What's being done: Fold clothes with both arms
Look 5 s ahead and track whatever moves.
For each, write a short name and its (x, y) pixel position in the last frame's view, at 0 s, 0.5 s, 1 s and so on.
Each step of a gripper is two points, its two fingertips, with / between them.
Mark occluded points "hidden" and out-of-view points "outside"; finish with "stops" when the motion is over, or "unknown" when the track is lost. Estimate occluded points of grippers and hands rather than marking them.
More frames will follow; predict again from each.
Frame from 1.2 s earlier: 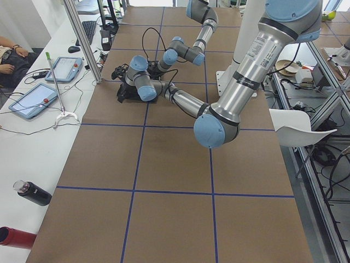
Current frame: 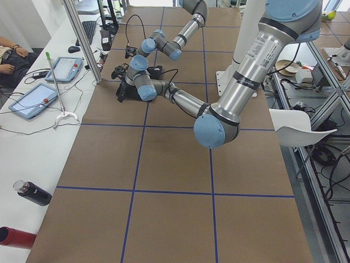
robot's left gripper: (121, 101)/(129, 92) (121, 101)/(130, 91) (128, 99)/(136, 90) (137, 100)/(147, 92) (131, 119)/(144, 111) (133, 152)/(145, 140) (137, 188)/(147, 170) (159, 210)/(165, 189) (159, 209)/(165, 188) (162, 208)/(167, 187) (161, 199)/(167, 180)
robot's right gripper: (132, 65)/(132, 65) (128, 69)/(130, 64) (134, 64)/(137, 56) (148, 45)/(150, 37) (167, 25)/(166, 17) (180, 9)/(177, 3) (188, 4)/outside stops

